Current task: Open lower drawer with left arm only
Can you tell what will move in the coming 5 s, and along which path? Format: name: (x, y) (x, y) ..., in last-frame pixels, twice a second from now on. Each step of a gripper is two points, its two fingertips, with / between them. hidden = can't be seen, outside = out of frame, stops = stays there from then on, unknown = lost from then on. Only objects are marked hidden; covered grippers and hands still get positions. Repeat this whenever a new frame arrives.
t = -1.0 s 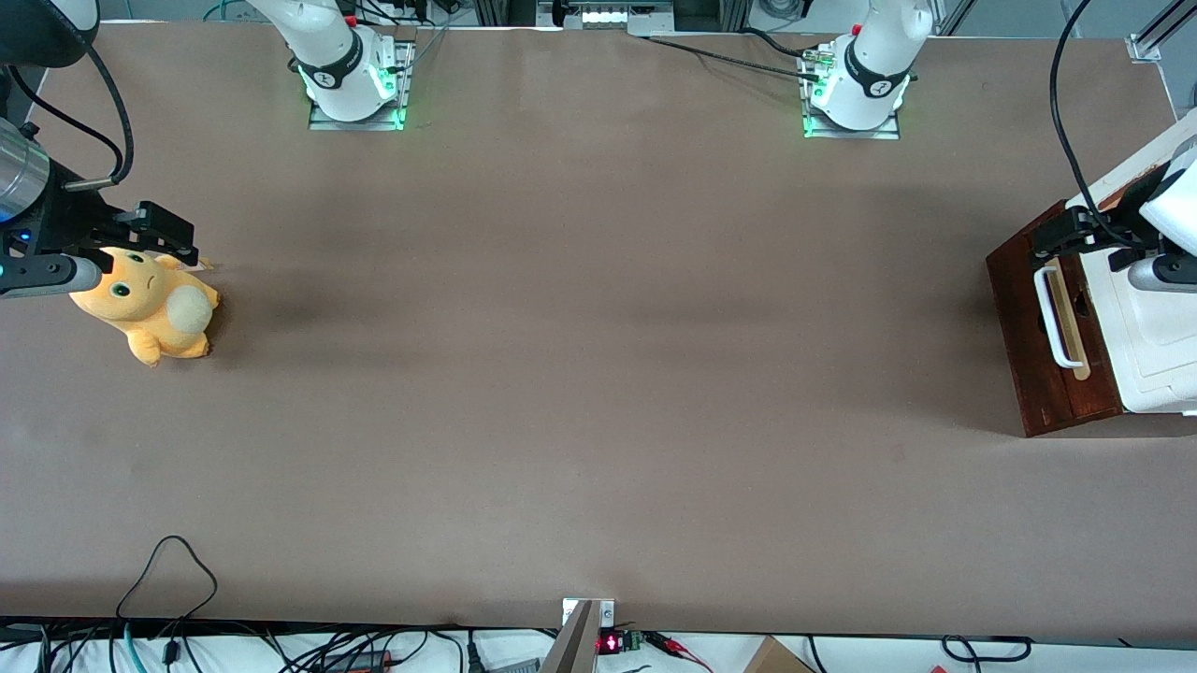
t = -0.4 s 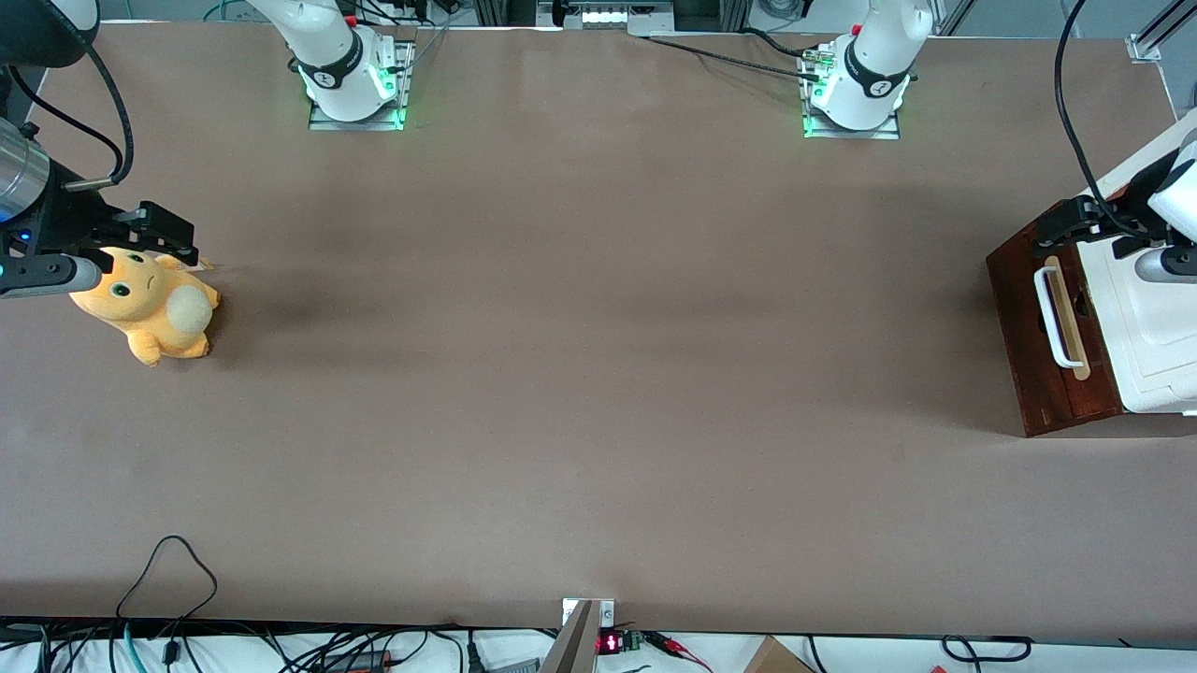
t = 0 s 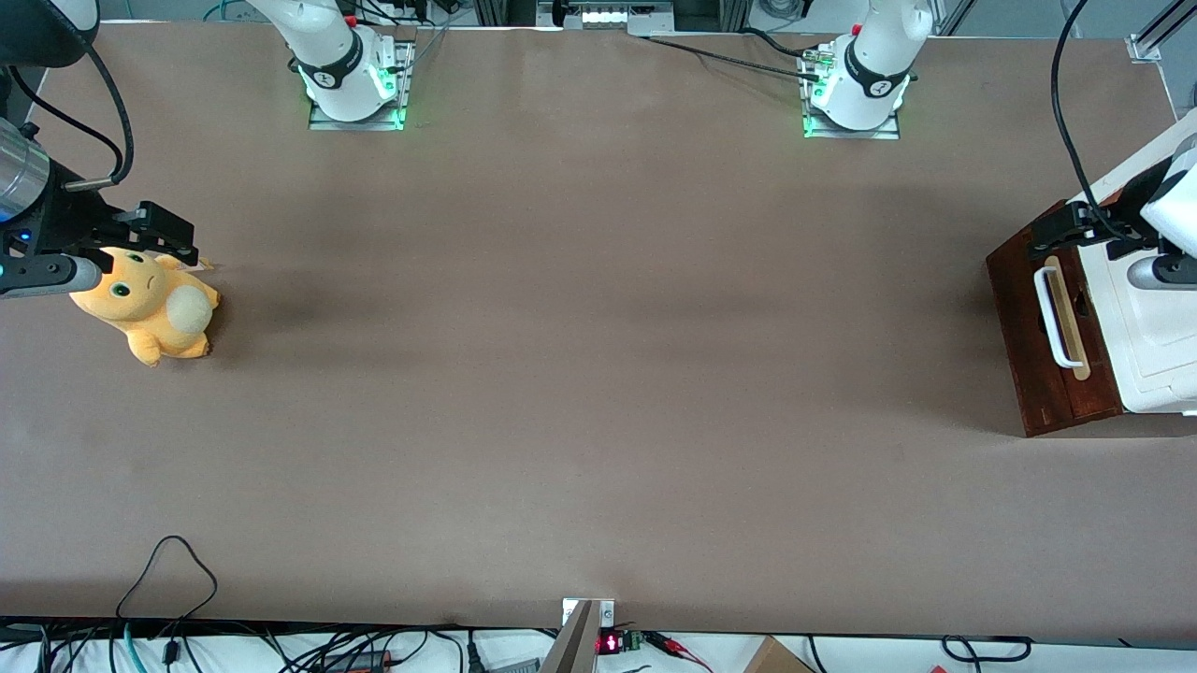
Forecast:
gripper: (1031, 252)/(1107, 253) (1026, 256)/(1099, 258) (1032, 263)/(1116, 258) (993, 283)/(1063, 262) (997, 290)/(1050, 270) (1006, 303)/(1046, 285) (1019, 313)/(1061, 296) (1036, 322)/(1078, 307) (1049, 325)/(1084, 314) stops

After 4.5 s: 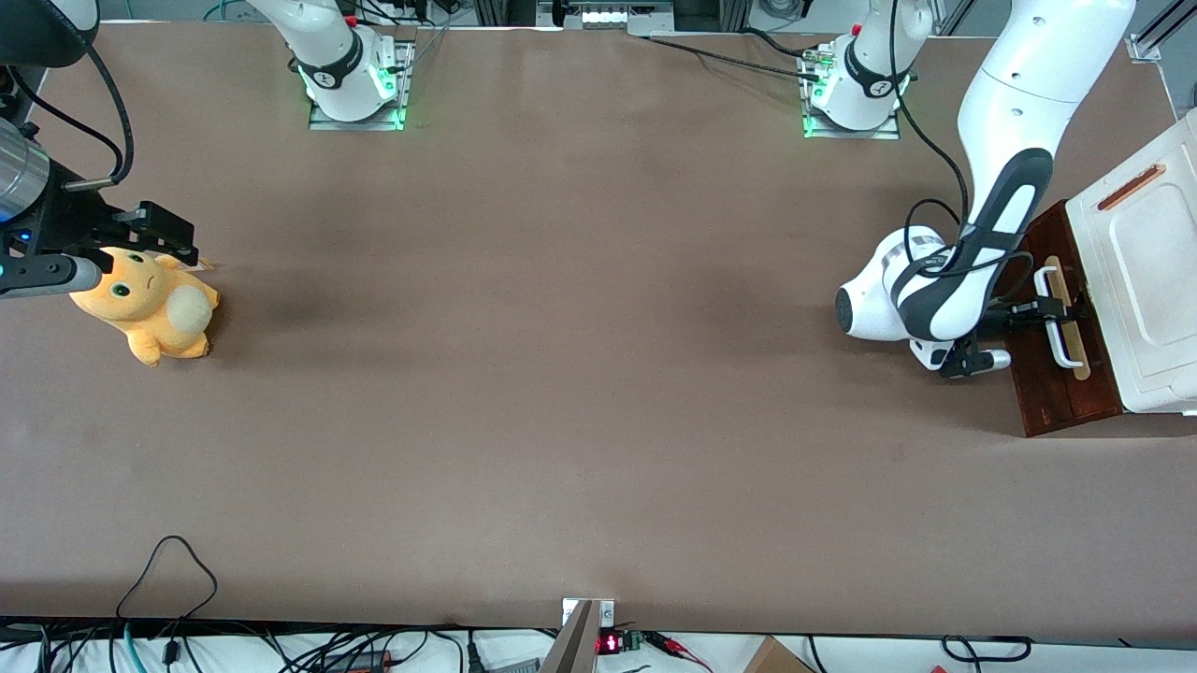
wooden drawer with white handle: (1128, 314) (1128, 314) (1128, 314) (1128, 314) (1128, 314) (1112, 315) (1081, 317) (1046, 319) stops
gripper: (1055, 322)/(1080, 314) (1054, 320)/(1078, 311) (1061, 318)/(1077, 312) (1063, 317)/(1071, 314) (1063, 317)/(1071, 314) (1048, 321)/(1056, 317) (1002, 325)/(1010, 322) (970, 328)/(978, 325) (960, 329)/(995, 317) (929, 326)/(991, 312) (956, 289)/(1033, 282)

